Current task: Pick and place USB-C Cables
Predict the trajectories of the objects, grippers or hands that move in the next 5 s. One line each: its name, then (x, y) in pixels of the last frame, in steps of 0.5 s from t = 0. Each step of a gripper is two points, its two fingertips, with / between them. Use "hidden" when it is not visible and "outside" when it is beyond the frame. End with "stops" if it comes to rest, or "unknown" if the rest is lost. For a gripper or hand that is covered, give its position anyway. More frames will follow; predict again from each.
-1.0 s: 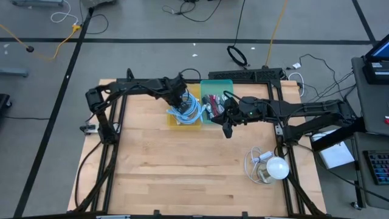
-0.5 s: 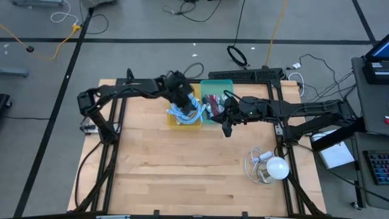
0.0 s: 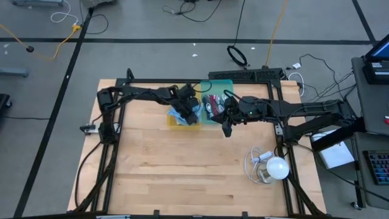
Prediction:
robot's left gripper: (196, 122)/(196, 122) (197, 122)/(197, 122) (195, 107)/(195, 107) (165, 106)/(165, 106) (175, 134)/(175, 134) (176, 127)/(176, 127) (178, 125)/(178, 125) (182, 122)/(182, 122) (180, 128)/(180, 128) (165, 118)/(165, 118) (159, 121)/(159, 121)
robot's right gripper: (211, 119)/(211, 119) (212, 119)/(212, 119) (213, 118)/(213, 118) (236, 114)/(236, 114) (243, 129)/(243, 129) (242, 129)/(242, 129) (242, 129)/(242, 129) (242, 129)/(242, 129) (243, 134)/(243, 134) (243, 126)/(243, 126) (244, 123)/(244, 123)

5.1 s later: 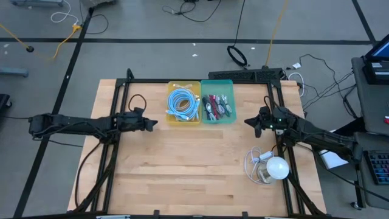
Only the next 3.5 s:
robot's right gripper: (244, 122)/(244, 122) (244, 125)/(244, 125) (241, 117)/(241, 117) (242, 114)/(242, 114) stops

